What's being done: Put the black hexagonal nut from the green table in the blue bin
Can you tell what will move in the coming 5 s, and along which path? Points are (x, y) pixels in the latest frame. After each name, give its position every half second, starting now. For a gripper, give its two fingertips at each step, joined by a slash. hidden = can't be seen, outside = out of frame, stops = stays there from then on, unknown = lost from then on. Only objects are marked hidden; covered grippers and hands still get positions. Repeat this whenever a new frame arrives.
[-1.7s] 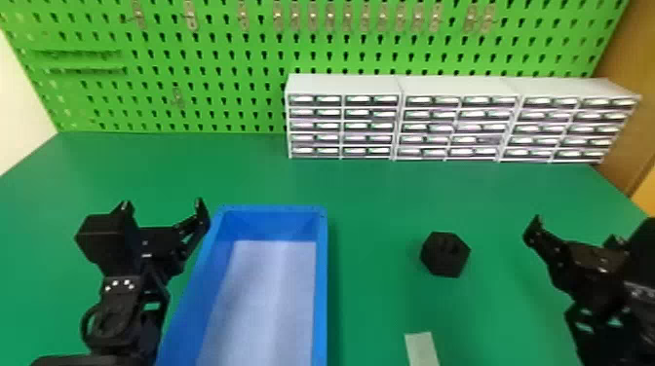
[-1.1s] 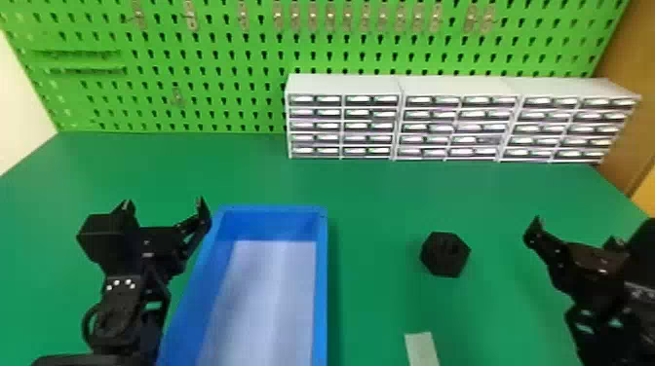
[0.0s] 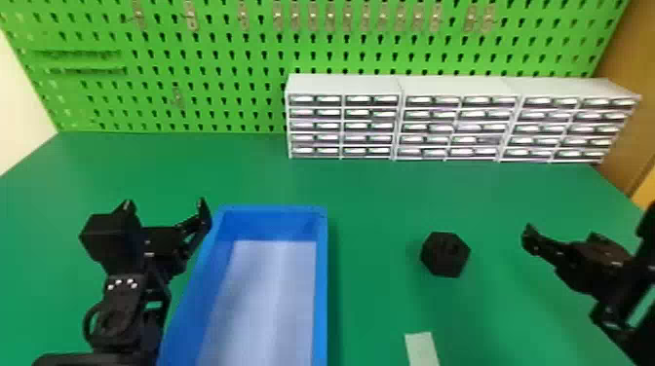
robot's left gripper: (131, 202)/(199, 200) (132, 202)/(200, 199) (133, 202)/(201, 199) (133, 202)/(201, 199) (135, 201)/(203, 199) (136, 201)/(203, 199) (137, 201)/(204, 199) (138, 200)/(206, 198) (141, 199)/(207, 197) stops
robot's right gripper: (527, 225)/(585, 232) (509, 233)/(561, 230) (496, 243)/(542, 236) (484, 253)/(525, 243) (482, 260)/(521, 249) (481, 261)/(520, 250) (472, 261)/(510, 248) (453, 255)/(489, 241) (435, 250)/(469, 235) (420, 255)/(452, 239) (415, 260)/(446, 244)

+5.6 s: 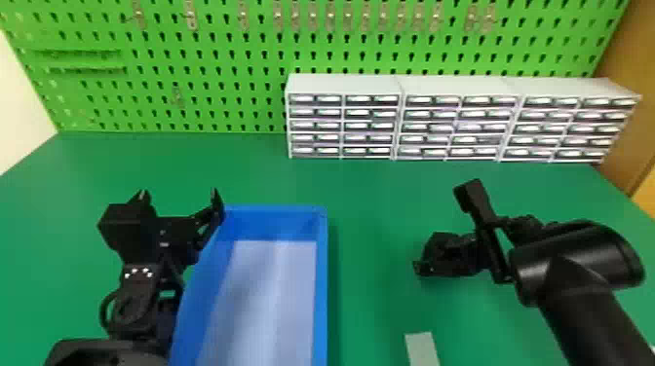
black hexagonal nut: (445, 255) (448, 258) (450, 261) (453, 263) (461, 266) (470, 258) (480, 235) (486, 200) (503, 163) (484, 160) (435, 172)
robot's right gripper: (413, 265)/(442, 247) (418, 274)/(446, 255) (419, 282)/(440, 270) (430, 281)/(439, 277) (444, 273)/(453, 269) (454, 257)/(460, 255) (467, 234)/(473, 233) (465, 201)/(472, 199) (487, 156)/(495, 155) (473, 152)/(481, 151) (418, 169)/(425, 168)

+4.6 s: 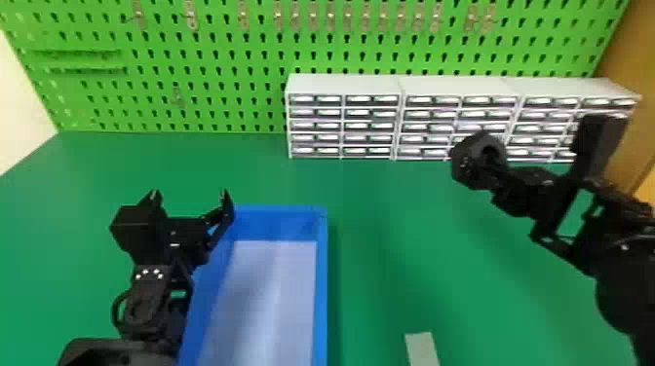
black hexagonal nut: (478, 160) (424, 175) (367, 193) (313, 213) (280, 227) (259, 252) (219, 345) stops
robot's left gripper: (159, 193)/(224, 192) (160, 193)/(224, 192) (157, 193)/(222, 192) (153, 191)/(218, 190) stops
robot's right gripper: (461, 156)/(469, 155) (408, 172)/(415, 171) (348, 195)/(355, 193) (296, 218)/(303, 214) (262, 228)/(269, 223) (251, 239)/(257, 234) (248, 252)/(275, 230) (267, 234)/(297, 213) (336, 172)/(368, 161) (398, 135)/(436, 130) (447, 129)/(491, 132)

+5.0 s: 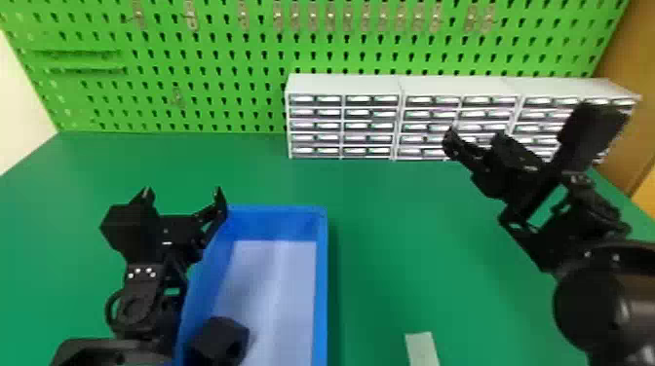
robot's right gripper: (447, 129)/(491, 132) (462, 150)/(511, 154) (459, 181)/(511, 182) (455, 197)/(507, 198) stops

